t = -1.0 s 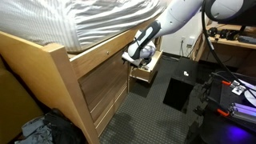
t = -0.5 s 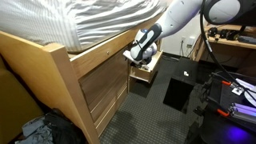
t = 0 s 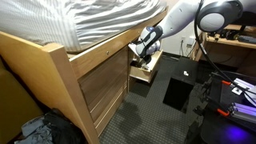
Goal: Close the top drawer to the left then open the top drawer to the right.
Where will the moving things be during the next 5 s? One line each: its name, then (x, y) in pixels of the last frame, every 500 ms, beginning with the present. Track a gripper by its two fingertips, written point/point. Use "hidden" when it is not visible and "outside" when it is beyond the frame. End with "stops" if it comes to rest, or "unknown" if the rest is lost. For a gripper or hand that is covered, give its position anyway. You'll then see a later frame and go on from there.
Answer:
gripper: (139, 58)/(133, 52) (141, 55)/(133, 50) (147, 46)/(139, 43) (146, 45)/(139, 41) (146, 46)/(139, 41) (144, 50)/(136, 47) (143, 49)/(136, 44) (144, 48)/(138, 43) (148, 45)/(142, 41) (146, 49)/(139, 46) (146, 49)/(139, 45)

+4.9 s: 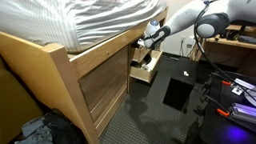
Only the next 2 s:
wooden drawer with colorful clothes: (137, 48) (137, 48) (142, 49) (148, 50) (151, 51)
gripper: (146, 49)/(139, 45) (146, 49)/(139, 45) (154, 50)/(146, 48) (169, 47)/(162, 45) (170, 47)/(162, 45)

